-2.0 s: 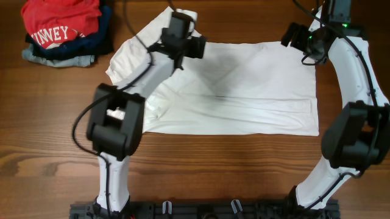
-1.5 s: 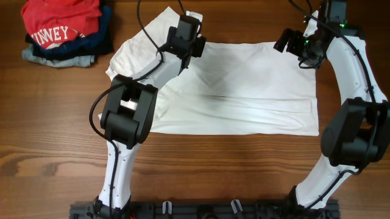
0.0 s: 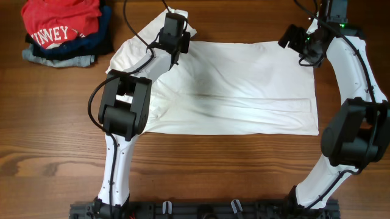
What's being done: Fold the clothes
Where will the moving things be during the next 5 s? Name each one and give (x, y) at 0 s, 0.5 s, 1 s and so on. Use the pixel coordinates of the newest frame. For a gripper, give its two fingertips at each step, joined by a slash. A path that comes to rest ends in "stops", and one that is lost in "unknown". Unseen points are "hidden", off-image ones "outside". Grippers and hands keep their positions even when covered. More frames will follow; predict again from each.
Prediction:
white t-shirt with black lettering: (210, 86) (210, 86) (210, 86) (210, 86) (210, 86) (208, 92) (204, 102) (202, 108) stops
robot's left gripper: (170, 31)/(182, 34) (182, 36)/(182, 36) (184, 39)/(184, 39) (184, 38)/(184, 38) (187, 26)/(187, 26) (158, 62)/(158, 62) (165, 74)/(165, 74) (155, 100)/(161, 100) (167, 63)/(186, 62) (155, 60)/(171, 58) (155, 65)/(170, 65)
robot's right gripper: (281, 42)/(303, 55) (290, 45)/(315, 54) (291, 38)/(314, 46) (302, 44)/(304, 45) (305, 52)/(305, 52) (307, 56)/(307, 56) (318, 73)/(318, 73) (305, 95)/(307, 96) (287, 81)/(312, 99) (279, 80)/(304, 97) (279, 79)/(304, 95)

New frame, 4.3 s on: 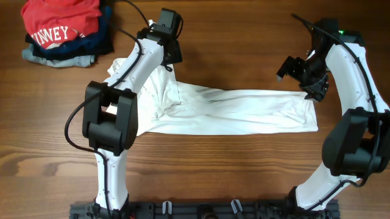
white t-shirt with black lettering: (200, 107) (200, 107) (200, 107) (200, 107) (204, 110) (204, 110) (204, 111) (195, 112) (172, 114) (165, 114) (163, 114)
robot's left gripper: (156, 58)/(172, 55) (158, 62)/(173, 61) (158, 63)/(172, 63) (159, 66)/(159, 66) (136, 93)/(136, 93) (118, 102)/(120, 102) (159, 108)/(159, 108) (146, 112)/(146, 112) (114, 116)/(115, 115) (71, 120)/(97, 98) (73, 120)/(99, 99)
robot's right gripper: (279, 80)/(304, 97) (279, 80)/(304, 96) (279, 79)/(304, 95) (279, 79)/(304, 95) (279, 82)/(304, 99) (276, 82)/(302, 99) (265, 98)/(266, 98) (291, 113)/(291, 113) (300, 107)/(300, 107) (278, 93)/(297, 110) (256, 109)/(269, 119)

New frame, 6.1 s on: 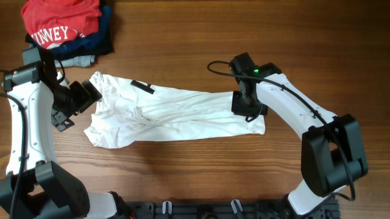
white t-shirt with black lettering: (166, 114) (166, 114) (166, 114) (166, 114) (166, 114) (166, 114) (169, 115) (185, 114) (179, 114) stops
robot's right gripper: (245, 113)/(247, 113) (254, 87)/(258, 88) (234, 101)/(236, 102) (241, 92)/(246, 94) (245, 95)/(264, 103) (255, 105)/(272, 116) (267, 118)/(268, 119) (252, 112)/(255, 112) (203, 109)/(223, 113) (224, 136)/(228, 136) (221, 119)/(223, 120)

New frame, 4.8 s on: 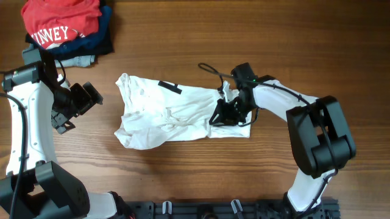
white t-shirt with black lettering: (177, 113) (179, 111) (181, 110) (182, 109) (183, 109) (187, 110) (182, 109) (141, 103) (167, 101) (174, 100) (175, 99)
robot's left gripper: (75, 124)/(100, 103) (75, 124)/(100, 103) (75, 125)/(100, 104) (76, 124)/(101, 103) (101, 105)/(122, 91) (129, 108)/(145, 95) (160, 111)/(160, 110) (105, 100)/(106, 100) (165, 91)/(166, 91) (176, 82)/(195, 80) (98, 98)/(117, 84)
robot's right gripper: (211, 124)/(214, 124) (223, 101)/(227, 102) (216, 84)/(221, 87) (215, 116)/(220, 119) (232, 99)/(256, 101) (232, 98)/(255, 100) (232, 98)/(255, 100) (234, 95)/(258, 97) (238, 94)/(265, 101) (233, 95)/(258, 102) (171, 113)/(195, 107)

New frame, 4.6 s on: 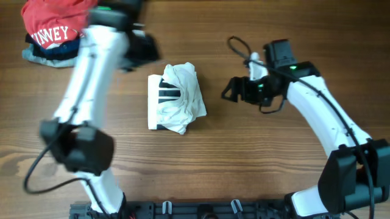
white t-shirt with black lettering: (175, 99) (175, 99) (177, 100) (177, 100) (181, 100) (182, 100) (183, 101) (185, 100) (188, 98) stops
robot's left gripper: (137, 69)/(157, 62) (99, 101)/(118, 88) (99, 101)/(118, 88) (98, 101)/(118, 88) (98, 101)/(119, 88) (98, 101)/(119, 88) (98, 101)/(119, 88) (98, 101)/(119, 88) (99, 101)/(120, 88) (101, 100)/(123, 87) (101, 100)/(124, 87)
robot's right gripper: (222, 96)/(243, 99) (172, 122)/(195, 117) (221, 97)/(233, 98) (171, 96)/(187, 94) (214, 89)/(219, 89) (175, 97)/(180, 96) (204, 111)/(204, 111) (201, 83)/(207, 83) (218, 112)/(223, 112) (209, 90)/(219, 91) (235, 124)/(247, 125)

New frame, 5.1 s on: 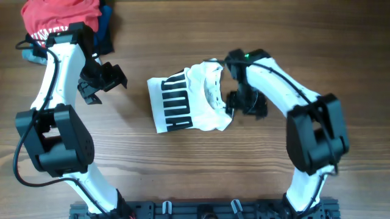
white t-shirt with black lettering: (190, 99) (190, 99) (187, 78) (185, 58) (131, 23) (84, 11) (60, 13) (54, 16) stops
robot's left gripper: (101, 100)/(124, 87) (145, 107)/(160, 97) (179, 101)/(190, 97) (165, 59)/(166, 59) (102, 3)/(103, 3) outside outside/(12, 16) (8, 6)/(8, 6) (52, 2)/outside (64, 61)/(105, 57) (121, 204)/outside
robot's right gripper: (232, 116)/(257, 118) (242, 76)/(272, 83) (241, 78)/(271, 85) (242, 86)/(272, 92) (244, 95)/(275, 101) (246, 102)/(278, 110) (243, 104)/(274, 111) (241, 100)/(272, 108) (231, 104)/(263, 109) (236, 89)/(269, 94) (273, 134)/(300, 139)

